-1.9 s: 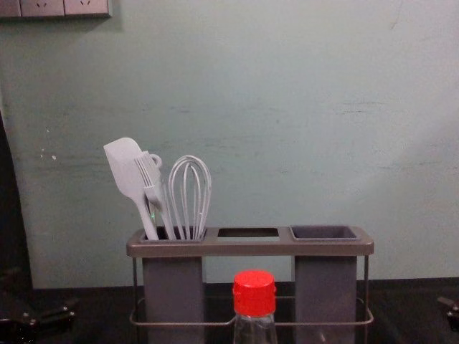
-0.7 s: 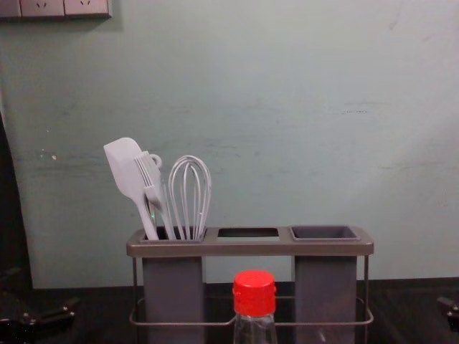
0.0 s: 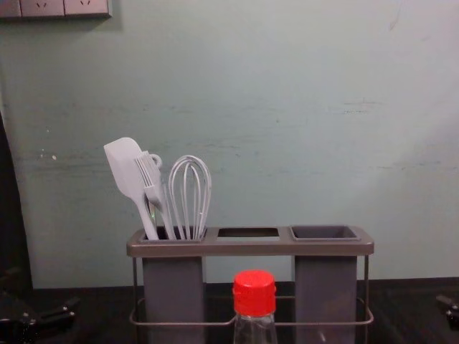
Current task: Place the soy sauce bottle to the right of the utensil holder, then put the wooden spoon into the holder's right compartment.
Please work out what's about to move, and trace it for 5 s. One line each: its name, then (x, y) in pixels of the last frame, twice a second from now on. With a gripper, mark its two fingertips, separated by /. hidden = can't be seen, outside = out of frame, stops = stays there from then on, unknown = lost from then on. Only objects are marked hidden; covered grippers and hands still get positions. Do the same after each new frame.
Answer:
robot's right gripper: (443, 305)/outside (457, 285)/outside outside (390, 306)/(419, 256) (310, 330)/(336, 276) (263, 322)/(295, 274) (230, 331)/(266, 282) (208, 329)/(245, 280) (207, 325)/(246, 277) (212, 314)/(239, 283) (220, 307)/(235, 289)

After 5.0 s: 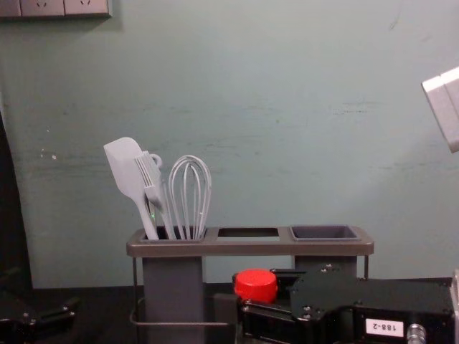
soy sauce bottle with red cap: (256, 310) (280, 291) (365, 280) (431, 287) hidden (455, 322) (449, 296) (434, 284) (422, 286) (421, 288) (421, 290)
robot's right gripper: (220, 307)/(235, 289) (233, 263)/(248, 248) (319, 223)/(330, 209) (410, 223)/(418, 208) (457, 224)/outside outside (441, 211)/(454, 202) (412, 218)/(426, 211) (395, 231)/(408, 224) (393, 239)/(406, 231) (392, 239)/(408, 230)

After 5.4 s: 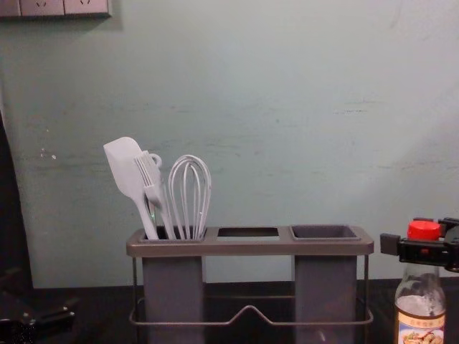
robot's right gripper: (385, 243)/(414, 226) (388, 242)/(425, 221) (418, 213)/outside (435, 188)/outside (375, 206)/(415, 190) outside/(376, 326) outside outside outside outside outside

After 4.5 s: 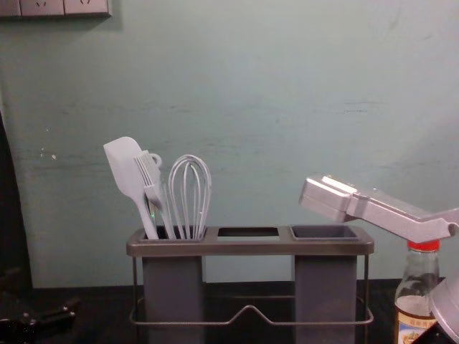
wooden spoon: hidden hidden hidden hidden hidden hidden hidden hidden hidden (321, 305) (340, 225)
robot's right gripper: outside outside outside outside outside outside outside outside outside (290, 331)/(328, 288) (275, 192)/(320, 153)

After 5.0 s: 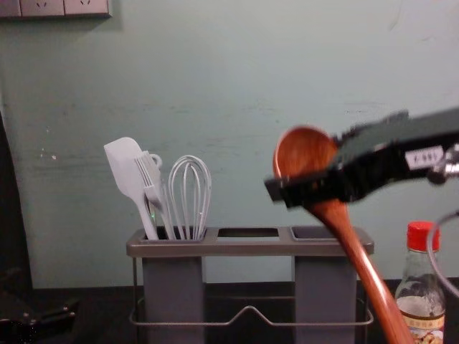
wooden spoon: (340, 225) (326, 150) (307, 102) (297, 110) (301, 136) (304, 132) (303, 122) (296, 130) (294, 147) (302, 150) (311, 156)
robot's right gripper: (275, 192)/(320, 153) (271, 98)/(316, 64) (258, 59)/(299, 32) (251, 74)/(289, 48) (252, 104)/(289, 78) (260, 105)/(297, 80) (255, 84)/(292, 59) (251, 99)/(285, 75) (247, 116)/(281, 92) (261, 120)/(296, 94) (274, 124)/(305, 97)

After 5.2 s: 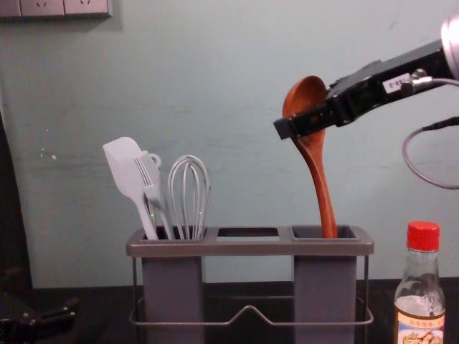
wooden spoon: (315, 162) (318, 182) (322, 201) (326, 221) (330, 225) (346, 227) (343, 224) stops
robot's right gripper: (282, 130)/(313, 102) (302, 151)/(333, 123) (305, 179)/(336, 151) (303, 194)/(333, 166) (302, 194)/(335, 164) (301, 194)/(337, 162) (319, 159)/(362, 122) (367, 114)/(431, 71) (439, 152)/outside (452, 257)/outside (458, 310)/outside

